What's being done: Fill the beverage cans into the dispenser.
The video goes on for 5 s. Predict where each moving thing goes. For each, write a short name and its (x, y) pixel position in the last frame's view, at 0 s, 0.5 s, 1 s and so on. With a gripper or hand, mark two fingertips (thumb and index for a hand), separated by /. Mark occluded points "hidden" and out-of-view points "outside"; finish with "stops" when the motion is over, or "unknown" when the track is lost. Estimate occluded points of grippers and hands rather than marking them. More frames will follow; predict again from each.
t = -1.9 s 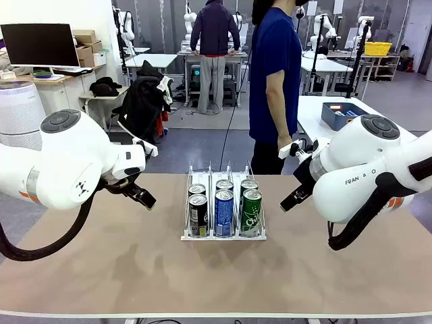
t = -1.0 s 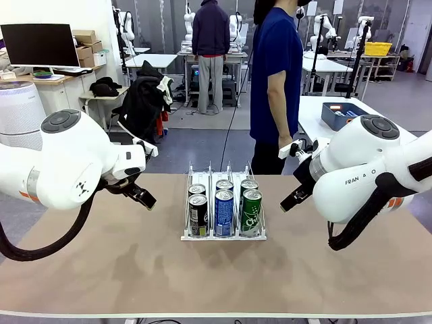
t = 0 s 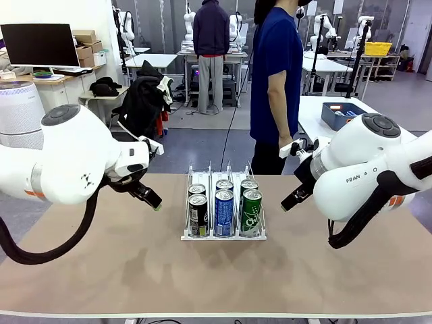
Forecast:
robot's left gripper: (157, 208)/(137, 194) (143, 188)/(130, 175) (131, 169)/(119, 155) (132, 169)/(120, 155) (119, 144)/(119, 131) (117, 133)/(115, 120) (117, 130)/(116, 117) (115, 90)/(114, 79) (105, 63)/(99, 47) stops
robot's right gripper: (304, 193)/(284, 206) (313, 177)/(295, 188) (321, 160)/(309, 168) (320, 160)/(309, 168) (333, 133)/(333, 136) (336, 120)/(334, 124) (336, 120)/(336, 124) (344, 90)/(346, 95) (352, 59)/(348, 66) (353, 54)/(346, 62) (353, 53)/(346, 61)

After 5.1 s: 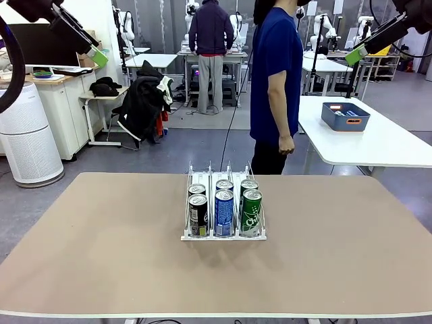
robot's left gripper: (104, 63)/(97, 48) (107, 54)/(100, 41) (106, 46)/(100, 35) (109, 44)/(103, 37) stops
robot's right gripper: (353, 53)/(346, 61) (354, 54)/(350, 59) (365, 36)/(360, 39) (373, 35)/(366, 41) stops

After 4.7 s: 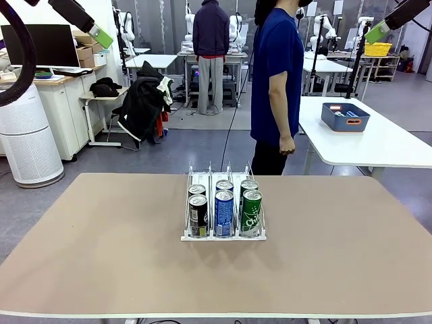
blue-gray plastic basket: (346, 117) (346, 117) (346, 117) (346, 117) (346, 117) (344, 115) (336, 106) (323, 99) (299, 109) (273, 118) (244, 120)
black beverage can: (340, 115) (340, 115) (340, 115) (340, 115) hidden hidden hidden hidden hidden (266, 115) (240, 116)
hand on the left: (294, 151)/(290, 153) (294, 151)/(290, 153) (294, 151)/(290, 153) (296, 148)/(292, 151) (323, 135)/(321, 139) (357, 117)/(356, 122) (347, 105)/(346, 111) (322, 94)/(324, 102) (283, 101)/(284, 110) (241, 106)/(241, 116) (206, 106)/(203, 116)
hand on the right: outside outside outside outside outside outside (327, 92)/(331, 94) (321, 84)/(325, 87) (313, 94)/(317, 98) (302, 102)/(306, 107) (281, 104)/(287, 112)

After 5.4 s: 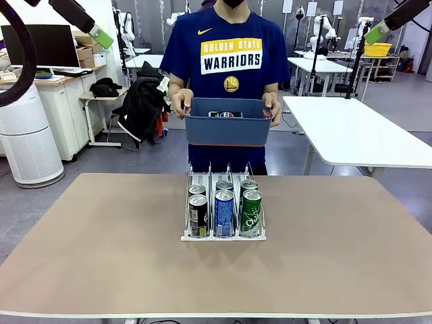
blue-gray plastic basket: (228, 122) (230, 123) (234, 119) (235, 116) (234, 116) (234, 118) (233, 117) (231, 115) stops
black beverage can: (225, 117) (227, 118) (229, 114) (231, 111) (231, 100) (179, 68) (157, 66) (147, 73) (136, 80) (135, 83) (135, 86)
hand on the left: (188, 108)/(183, 116) (190, 108)/(185, 116) (194, 103)/(187, 112) (227, 98)/(222, 110) (229, 89)/(232, 103) (190, 71)/(183, 83) (172, 71)/(158, 82) (161, 76)/(143, 87) (150, 80)/(128, 92) (149, 82)/(128, 94) (148, 84)/(127, 97)
hand on the right: (268, 106)/(275, 116) (270, 108)/(279, 122) (267, 103)/(277, 116) (268, 99)/(279, 114) (266, 100)/(278, 113) (266, 100)/(279, 113) (265, 99)/(277, 112) (264, 97)/(275, 111) stops
robot's left gripper: (110, 44)/(104, 36) (110, 44)/(104, 36) (110, 44)/(104, 36) (110, 44)/(104, 36) (110, 44)/(104, 36) (110, 44)/(104, 36) (110, 44)/(104, 36) (110, 44)/(104, 36) (110, 44)/(104, 36) (110, 45)/(104, 37) (112, 74)/(109, 61)

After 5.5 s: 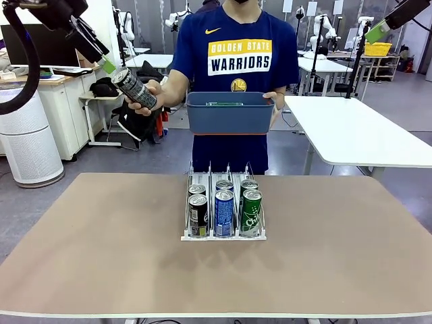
black beverage can: (134, 89) (131, 87) (132, 87) (132, 84) (131, 82) (131, 82) (131, 82) (131, 82) stops
hand on the left: (147, 86)/(127, 100) (144, 84)/(126, 103) (144, 84)/(127, 102) (144, 82)/(127, 100) (144, 81)/(126, 98) (143, 81)/(125, 98) (143, 81)/(125, 98) (142, 81)/(124, 98) (141, 81)/(123, 98) stops
robot's left gripper: (112, 71)/(108, 55) (115, 68)/(109, 52) (115, 73)/(111, 57) (117, 78)/(113, 62) (118, 82)/(115, 65) (124, 85)/(120, 69) (126, 84)/(122, 67) (128, 83)/(124, 66) (129, 83)/(125, 67) (128, 86)/(124, 69) (130, 82)/(130, 80)

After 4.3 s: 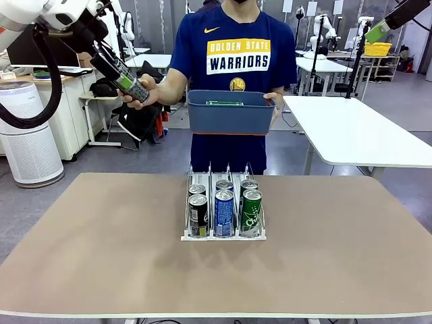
blue-gray plastic basket: (231, 112) (230, 113) (229, 113) (232, 113) (230, 113) (227, 113) (221, 112) (222, 114) (227, 112) (232, 111) (234, 111)
black beverage can: (128, 82) (128, 83) (127, 83) (125, 84) (124, 85) (124, 85) (125, 87) (125, 88) (125, 89) (135, 99) (157, 129)
green beverage can: (225, 108) (224, 109) (223, 109) (226, 109) (224, 109) (221, 109) (216, 108) (216, 110) (222, 108) (227, 107) (230, 107)
hand on the left: (140, 80)/(122, 98) (139, 82)/(121, 99) (138, 82)/(121, 98) (137, 82)/(117, 96) (136, 83)/(115, 95) (136, 83)/(115, 95) (146, 69)/(100, 92) (147, 72)/(101, 99) (171, 84)/(152, 112) (190, 93)/(191, 120) (193, 93)/(193, 119)
hand on the right: (265, 96)/(276, 110) (264, 97)/(275, 111) (263, 97)/(275, 111) (266, 97)/(277, 111) (264, 97)/(276, 111) (261, 97)/(273, 111) (255, 96)/(267, 111) (255, 97)/(266, 112) (261, 95)/(271, 109) (266, 94)/(275, 107) (270, 93)/(277, 106)
robot's left gripper: (129, 85)/(125, 68) (130, 85)/(127, 75) (130, 85)/(128, 75) (127, 86)/(125, 76) (126, 87)/(124, 77) (127, 87)/(124, 77) (127, 87)/(125, 78) (127, 88)/(125, 78) (127, 88)/(125, 78) (134, 95)/(131, 86) (161, 128)/(157, 118)

